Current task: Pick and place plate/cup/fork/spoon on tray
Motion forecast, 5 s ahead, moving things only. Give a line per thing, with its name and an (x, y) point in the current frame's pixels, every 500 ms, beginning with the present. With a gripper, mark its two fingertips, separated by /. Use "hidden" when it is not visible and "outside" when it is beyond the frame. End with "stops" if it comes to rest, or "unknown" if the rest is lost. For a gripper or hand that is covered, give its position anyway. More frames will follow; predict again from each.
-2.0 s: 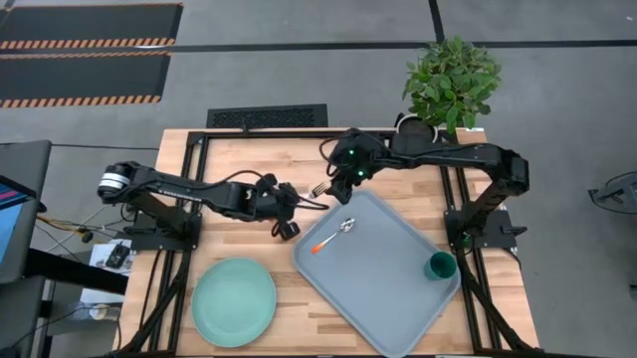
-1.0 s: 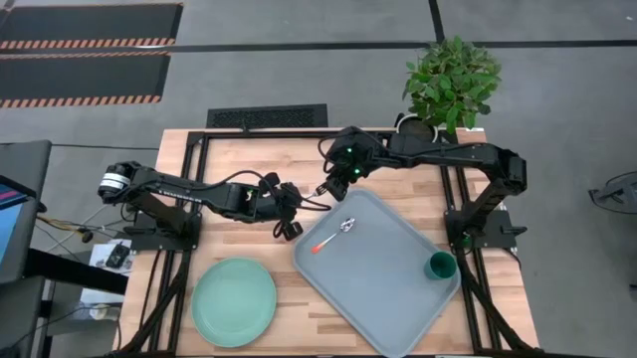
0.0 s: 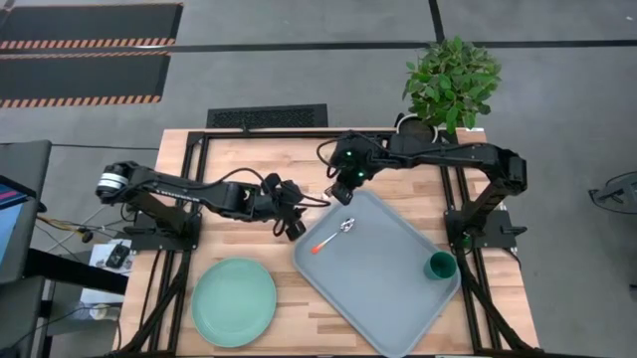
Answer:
fork with orange handle: (315, 203) (331, 241) (338, 257) (339, 257) (340, 256) (341, 254) stops
robot's left gripper: (301, 201)/(305, 208) (282, 180)/(292, 192) (280, 175)/(289, 187) (278, 175)/(288, 186) (278, 174)/(288, 186) (278, 174)/(288, 186) (278, 175)/(288, 186) (264, 203)/(272, 215) (243, 238)/(249, 251) (234, 251)/(238, 264) (235, 264)/(235, 264)
robot's right gripper: (332, 189)/(332, 189) (352, 223)/(352, 223) (358, 233)/(358, 233) (357, 231)/(357, 231) (359, 232)/(360, 230) (359, 231)/(360, 229) (358, 231)/(361, 227) (359, 223)/(364, 218) (362, 211)/(366, 206) stops

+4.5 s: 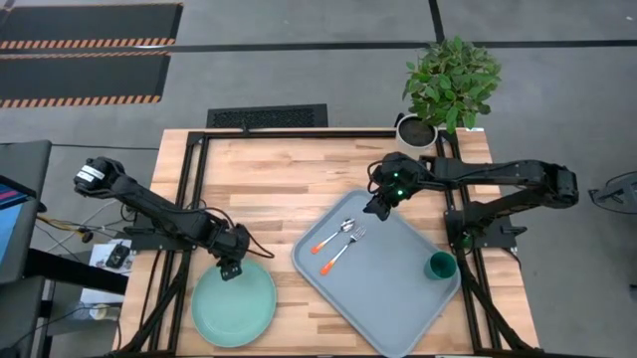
mint green plate: (234, 302) (243, 301) (255, 298) (268, 293) (280, 277) (288, 251) (290, 216) (293, 180) (297, 162) (303, 159) (306, 162)
robot's left gripper: (234, 251)/(238, 264) (235, 264)/(235, 264) (242, 263)/(242, 263) (248, 260)/(248, 260) (246, 259)/(246, 259) (258, 223)/(258, 223) (266, 184)/(266, 184) (257, 170)/(257, 170) (254, 161)/(254, 161) (263, 158)/(263, 158) (268, 161)/(268, 161)
robot's right gripper: (363, 212)/(367, 206) (363, 211)/(366, 207) (363, 211)/(366, 207) (363, 210)/(366, 206) (361, 208)/(364, 205) (351, 202)/(354, 198) (344, 186)/(348, 182) (353, 174)/(358, 170) (344, 172)/(352, 164) (338, 163)/(347, 157) (343, 160)/(344, 160)

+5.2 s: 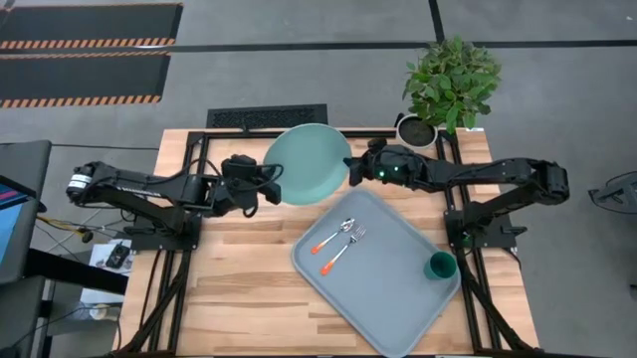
mint green plate: (308, 164) (320, 180) (344, 228) (366, 263) (377, 277) (381, 286) (388, 294) (390, 297) stops
robot's left gripper: (270, 165)/(274, 166) (274, 177)/(285, 186) (275, 188)/(284, 199) (270, 185)/(280, 196) stops
robot's right gripper: (343, 161)/(343, 161) (350, 171)/(351, 171) (367, 207)/(367, 207) (374, 226)/(374, 226) (382, 242)/(382, 242) (381, 246)/(381, 246) (387, 255)/(387, 255) (389, 259)/(389, 258) stops

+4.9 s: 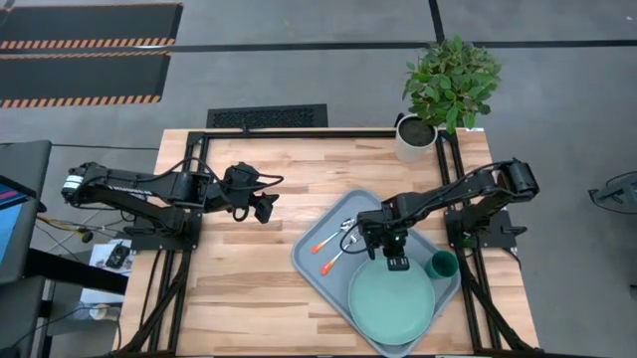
robot's left gripper: (267, 185)/(278, 195) (267, 185)/(278, 195) (267, 185)/(278, 195) (267, 185)/(277, 195) (265, 183)/(276, 193) (275, 186)/(283, 196) (266, 173)/(267, 187) (257, 174)/(257, 188) (259, 188)/(258, 199) (257, 192)/(255, 204) (252, 193)/(252, 205)
robot's right gripper: (389, 261)/(389, 258) (389, 262)/(388, 257) (384, 263)/(383, 255) (363, 238)/(363, 231) (359, 224)/(360, 217) (343, 209)/(343, 202) (393, 173)/(391, 164) (411, 179)/(409, 171) (435, 180)/(432, 173) (418, 190)/(415, 184) (405, 204)/(402, 199)

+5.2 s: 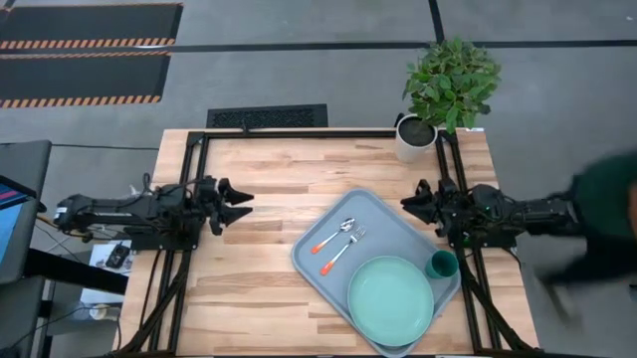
robot's left gripper: (254, 197)/(252, 208) (253, 198)/(253, 209) (247, 209)/(242, 222) (249, 200)/(249, 212) (249, 202)/(249, 215) stops

